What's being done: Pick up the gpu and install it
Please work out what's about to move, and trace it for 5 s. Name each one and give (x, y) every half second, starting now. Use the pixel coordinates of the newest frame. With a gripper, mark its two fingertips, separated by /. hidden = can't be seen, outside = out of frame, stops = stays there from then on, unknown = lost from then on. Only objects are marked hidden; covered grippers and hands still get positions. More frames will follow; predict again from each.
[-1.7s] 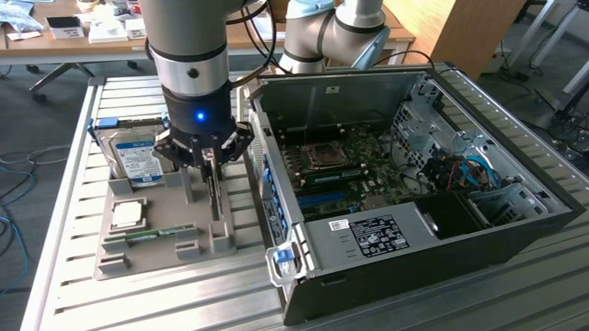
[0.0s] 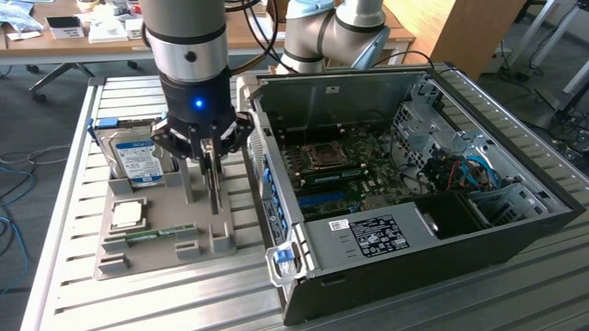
graphics card: (212, 178) (211, 176) (211, 173) (211, 172) (211, 170) (211, 169) (210, 168) (210, 167) stops
gripper: (217, 171)/(206, 173) (217, 169)/(205, 171) (217, 167)/(205, 168) (217, 165)/(205, 167) (216, 164)/(205, 165) (216, 162)/(204, 164) (216, 161)/(204, 162) stops

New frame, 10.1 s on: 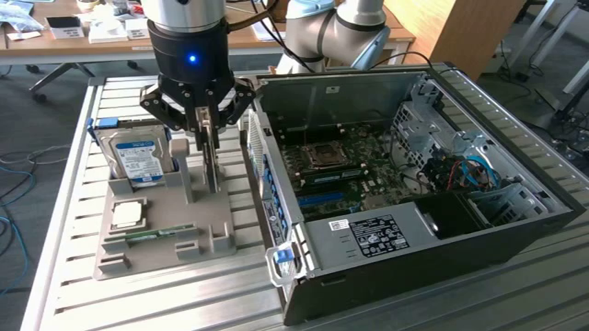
graphics card: (208, 152) (208, 151) (208, 149) (208, 148) (208, 147) (207, 146) (207, 144) (207, 143) (207, 142) (206, 136) (205, 128)
gripper: (214, 147)/(202, 148) (214, 146)/(202, 147) (214, 144)/(201, 146) (214, 143)/(201, 145) (214, 142)/(201, 144) (214, 142)/(201, 143) (214, 141)/(201, 142) (213, 140)/(201, 141) (213, 138)/(200, 139) (212, 132)/(199, 134) (211, 123)/(198, 125)

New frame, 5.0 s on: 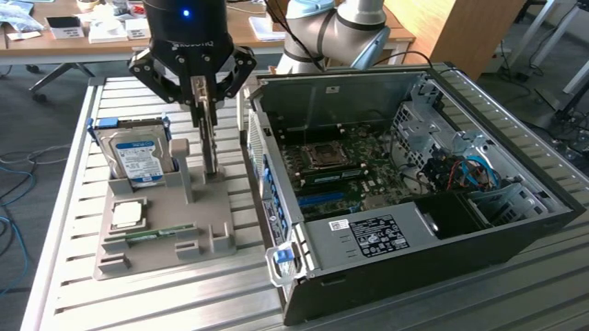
graphics card: (205, 128) (205, 125) (205, 122) (204, 120) (204, 117) (203, 115) (204, 115) (205, 114) (208, 114) (215, 113) (223, 112)
gripper: (211, 123)/(198, 125) (211, 121)/(198, 122) (211, 118)/(197, 120) (210, 116)/(197, 117) (210, 114)/(196, 115) (210, 112)/(196, 113) (210, 112)/(196, 113) (211, 111)/(198, 113) (215, 111)/(201, 112) (220, 110)/(207, 112) (227, 110)/(214, 111)

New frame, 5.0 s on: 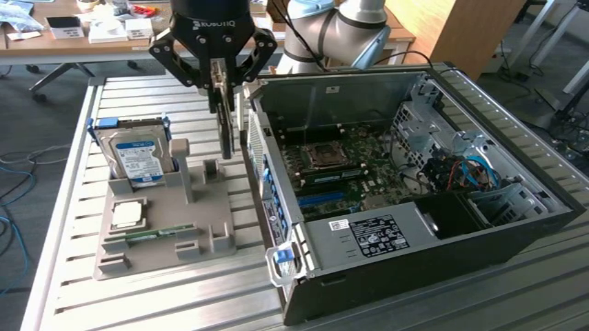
graphics card: (223, 112) (232, 112) (241, 111) (250, 110) (257, 110) (265, 110) (274, 109) (283, 109) (290, 108) (295, 108) (300, 107)
gripper: (227, 110)/(214, 111) (235, 109)/(222, 110) (244, 108)/(231, 109) (252, 107)/(240, 108) (260, 106)/(247, 107) (267, 105)/(255, 106) (274, 104)/(262, 105) (283, 103)/(270, 104) (291, 102)/(279, 103) (297, 101)/(285, 102) (301, 101)/(289, 102)

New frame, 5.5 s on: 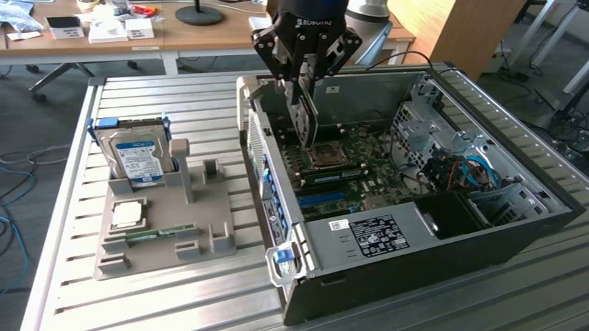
graphics card: (305, 107) (310, 106) (315, 106) (320, 105) (325, 105) (331, 105) (337, 104) (344, 104) (349, 103) (354, 103) (361, 102)
gripper: (305, 100)/(293, 101) (309, 100)/(298, 101) (314, 99)/(303, 100) (319, 99)/(308, 100) (325, 98)/(313, 99) (332, 97)/(321, 98) (338, 97)/(328, 98) (344, 96)/(333, 97) (349, 95)/(338, 96) (354, 95)/(344, 96) (361, 94)/(350, 95)

